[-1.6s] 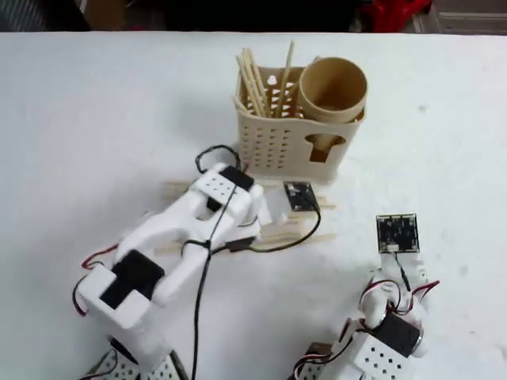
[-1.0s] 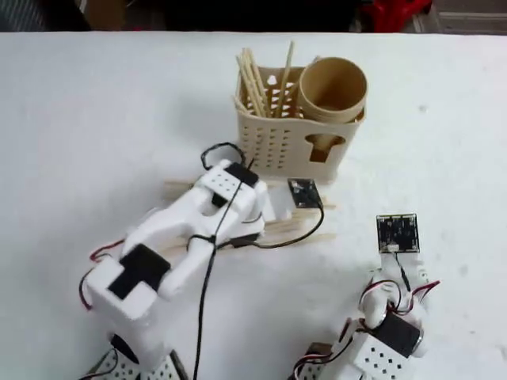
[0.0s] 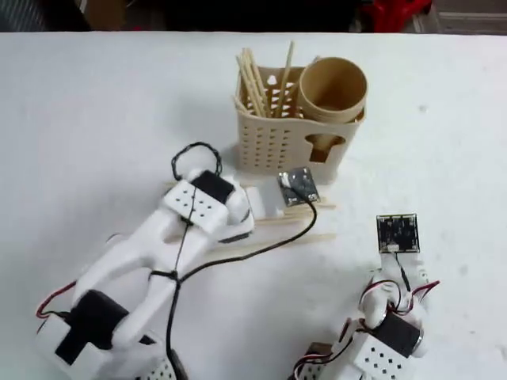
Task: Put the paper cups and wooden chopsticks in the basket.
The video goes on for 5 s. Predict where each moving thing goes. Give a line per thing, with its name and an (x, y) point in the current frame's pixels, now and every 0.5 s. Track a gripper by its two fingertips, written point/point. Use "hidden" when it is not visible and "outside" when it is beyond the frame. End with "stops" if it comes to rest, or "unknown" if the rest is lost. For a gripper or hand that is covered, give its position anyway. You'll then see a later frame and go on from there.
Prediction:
wooden chopstick: (235, 221) (242, 189) (248, 156) (262, 101) (271, 70) (263, 99) stops
wooden chopstick: (264, 245) (264, 245) (264, 245) (264, 245) (264, 245) (264, 245) (264, 245) (264, 245) (260, 239) (255, 189) (248, 128)
wooden chopstick: (230, 243) (230, 243) (230, 243) (230, 243) (230, 243) (230, 243) (230, 243) (230, 243) (230, 238) (230, 197) (231, 145)
left gripper: (239, 217)/(241, 223) (245, 183)/(248, 189) (250, 150)/(255, 155) (268, 78)/(276, 82) (273, 22)/(286, 25) (246, 26)/(264, 32) (234, 188)/(244, 209) (238, 224)/(243, 246) (241, 235)/(243, 245) (241, 184)/(246, 191) (240, 121)/(250, 127)

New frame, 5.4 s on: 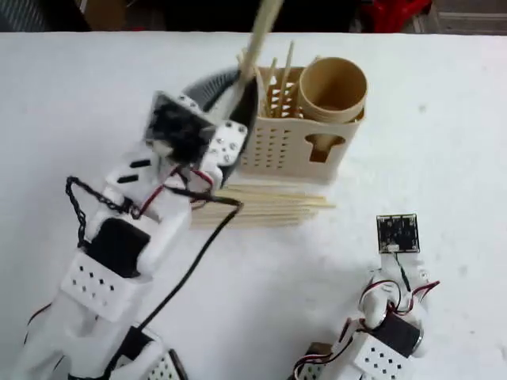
wooden chopstick: (243, 79) (255, 40) (264, 42) (260, 53) (260, 65) (260, 90) hidden (258, 100) stops
wooden chopstick: (231, 104) (249, 62) (259, 61) (256, 71) (256, 80) (255, 99) hidden (253, 105) stops
left gripper: (239, 70)/(253, 75) (253, 0)/(270, 0) (271, 0)/(287, 0) (265, 0)/(282, 0) (262, 0)/(287, 0) (258, 0)/(292, 0) (251, 20)/(280, 27) (199, 117)/(229, 125) (188, 150)/(216, 157) (187, 164)/(214, 170) (187, 164)/(214, 170)

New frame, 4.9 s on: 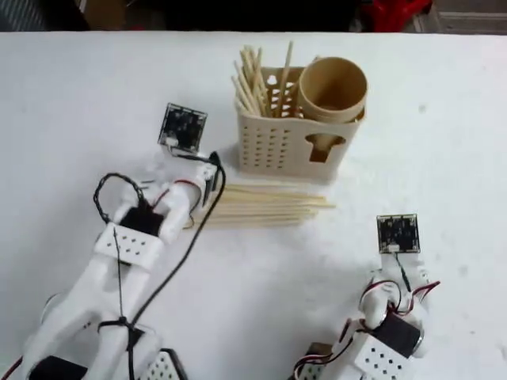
wooden chopstick: (247, 211) (247, 211) (247, 211) (247, 211) (248, 209) (248, 206) (236, 174) (251, 163) (312, 193) (336, 205) (336, 205)
wooden chopstick: (240, 218) (240, 218) (240, 218) (240, 218) (240, 215) (240, 209) (229, 178) (224, 176) (233, 228) hidden (236, 249)
left gripper: (187, 164)/(214, 170) (187, 164)/(214, 170) (226, 187)/(244, 204) (228, 195)/(239, 216) (234, 203)/(238, 219) (237, 204)/(238, 212) (231, 170)/(235, 178) (228, 145)/(234, 153) (230, 144)/(238, 153) (225, 203)/(228, 222) (227, 243)/(225, 265)

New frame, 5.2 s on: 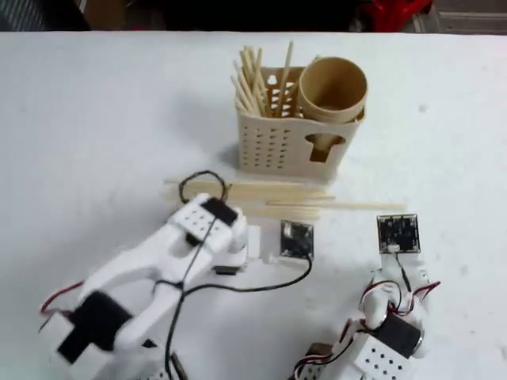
wooden chopstick: (236, 249) (236, 239) (236, 229) (247, 173) (265, 85) (265, 60) (270, 43) (270, 69) (251, 122) (244, 169) (217, 186)
left gripper: (231, 243)/(228, 262) (232, 234)/(231, 249) (233, 226)/(233, 235) (244, 170)/(247, 176) (261, 82)/(268, 87) (262, 49)/(270, 53) (261, 29)/(273, 31) (246, 56)/(261, 60) (237, 63)/(251, 68) (240, 76)/(253, 82) (209, 145)/(224, 152)

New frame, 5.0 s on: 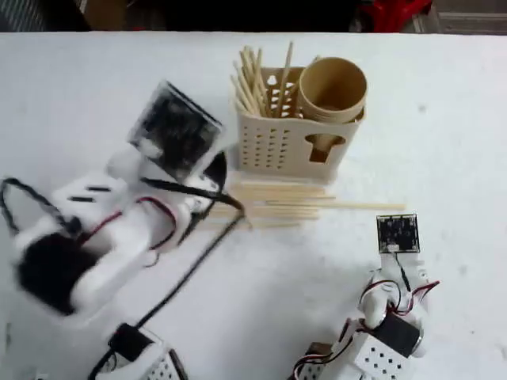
wooden chopstick: (217, 186) (217, 186) (217, 186) (200, 174) (187, 159) (210, 130) (266, 83) (312, 44) (316, 38) (310, 42) (305, 47)
left gripper: (209, 145)/(224, 152) (195, 163)/(218, 173) (185, 163)/(217, 166) (183, 162)/(202, 163) (182, 146)/(190, 147) (202, 121)/(211, 123) (259, 88)/(269, 91) (316, 15)/(327, 17) (331, 0)/(342, 4) (326, 8)/(337, 14) (318, 18)/(330, 25)

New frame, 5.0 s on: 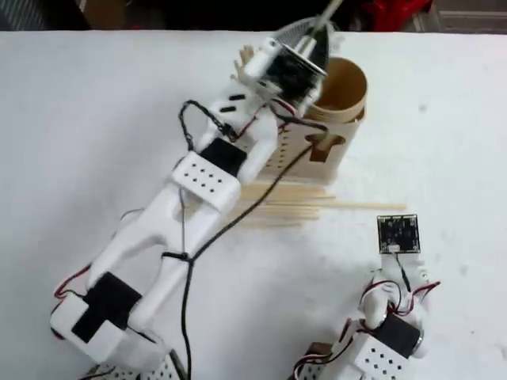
wooden chopstick: (305, 47) hidden (280, 93) stops
left gripper: (318, 18)/(330, 25) (305, 14)/(339, 29) (263, 26)/(295, 40) (113, 110)/(154, 116) (36, 210)/(52, 206) outside outside outside outside (132, 196)/(143, 203) (130, 215)/(148, 229)

